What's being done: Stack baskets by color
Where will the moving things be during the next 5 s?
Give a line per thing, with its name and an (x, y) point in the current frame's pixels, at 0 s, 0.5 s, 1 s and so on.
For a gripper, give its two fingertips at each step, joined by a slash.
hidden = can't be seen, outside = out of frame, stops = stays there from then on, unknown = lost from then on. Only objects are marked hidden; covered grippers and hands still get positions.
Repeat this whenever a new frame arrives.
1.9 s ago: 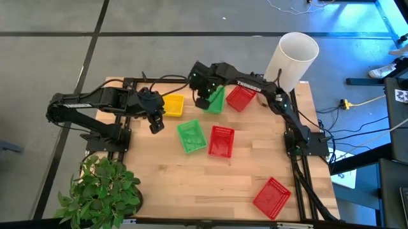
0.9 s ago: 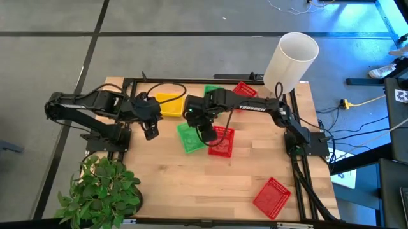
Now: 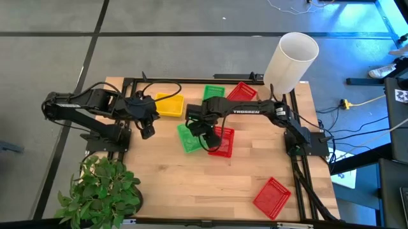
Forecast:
green plastic basket: (192, 136) (192, 136) (192, 136) (192, 136) (192, 136) (193, 135) (192, 133) (191, 125) (204, 110) (207, 104) (211, 98)
robot's right gripper: (205, 140)/(202, 134) (193, 129)/(191, 123) (189, 127)/(188, 121) (188, 126)/(187, 120) (190, 126)/(189, 120) (190, 126)/(190, 124) (192, 124)/(192, 124) (195, 113)/(195, 113) (214, 96)/(214, 96) (220, 82)/(220, 82) (216, 84)/(216, 84)

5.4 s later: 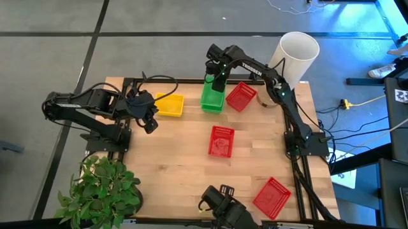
robot's right gripper: (217, 84)/(217, 84) (218, 84)/(218, 84) (216, 87)/(217, 86) (217, 87)/(218, 85) (216, 86)/(216, 86) (214, 89)/(214, 89) (215, 93)/(215, 93) (208, 93)/(208, 93) (202, 92)/(202, 92) (200, 90)/(200, 90) (218, 110)/(218, 110)

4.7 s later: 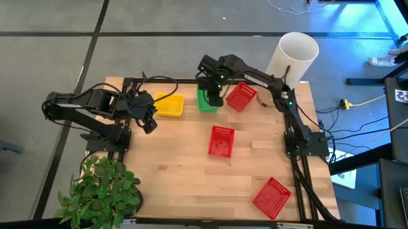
red plastic basket: (221, 141) (221, 141) (221, 141) (221, 141) (221, 141) (221, 141) (221, 140) (221, 141) (219, 143) (219, 143) (223, 131)
robot's right gripper: (207, 97)/(207, 97) (218, 120)/(218, 119) (220, 126)/(220, 122) (231, 133)/(231, 129) (224, 129)/(224, 125) (223, 131)/(223, 127) (223, 131)/(223, 127) (223, 131)/(223, 127) (220, 128)/(220, 124) (222, 131)/(223, 128) (222, 132)/(222, 131)

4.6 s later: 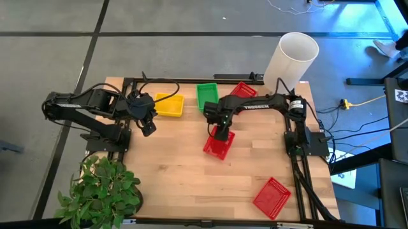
red plastic basket: (219, 142) (224, 128) (229, 113) (233, 99) (239, 89) (240, 88) (242, 95) (239, 103) (233, 113) (231, 115) (230, 116)
red plastic basket: (241, 97) (241, 97) (241, 97) (241, 97) (241, 97) (241, 97) (241, 98) (238, 104) (232, 114) stops
robot's left gripper: (157, 111)/(158, 114) (157, 111)/(158, 114) (157, 111)/(158, 113) (157, 109)/(158, 111) (156, 105)/(157, 107) stops
robot's right gripper: (222, 132)/(223, 128) (221, 131)/(222, 131) (224, 114)/(224, 114) (238, 85)/(238, 85) (246, 77)/(246, 77) (248, 75)/(248, 75) (249, 81)/(249, 81) (244, 93)/(244, 93) (237, 101)/(237, 101) (234, 104)/(236, 102) (233, 103)/(235, 99)

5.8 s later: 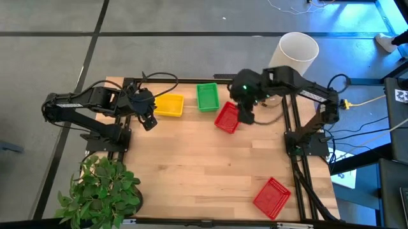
red plastic basket: (272, 198) (272, 198) (272, 198) (272, 198) (272, 198) (272, 198) (272, 198) (271, 198) (259, 189) (244, 156) (236, 124)
robot's right gripper: (235, 107)/(235, 102) (249, 135)/(249, 129) (264, 153)/(266, 148) (267, 172)/(270, 168) (273, 177)/(276, 174) (274, 182)/(277, 178) (274, 183)/(277, 179) (272, 183)/(275, 179) (264, 176)/(264, 176) (250, 144)/(250, 144) (237, 104)/(237, 104)

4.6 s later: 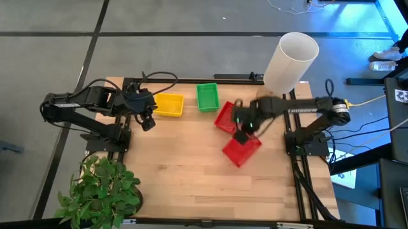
red plastic basket: (229, 117) (229, 117) (235, 121) (236, 122) stops
red plastic basket: (229, 118) (229, 118) (235, 121) (236, 122) stops
red plastic basket: (242, 148) (234, 119) (238, 118) (239, 119) (239, 119) (239, 121) stops
robot's left gripper: (157, 104)/(158, 107) (159, 103)/(160, 106) (158, 100)/(159, 102) (157, 98)/(159, 101) (157, 99)/(158, 101) (157, 99)/(158, 101) (157, 99)/(158, 101) (144, 97)/(144, 97) (131, 94)/(131, 94) (126, 99)/(126, 99) (117, 103)/(117, 103)
robot's right gripper: (246, 134)/(246, 134) (236, 100)/(236, 100) (240, 106)/(240, 106) (239, 106)/(239, 106) (240, 102)/(240, 102) (239, 107)/(240, 105) (240, 108)/(242, 105) (246, 100)/(246, 100) (274, 94)/(274, 94) (273, 103)/(273, 103) (278, 106)/(278, 106)

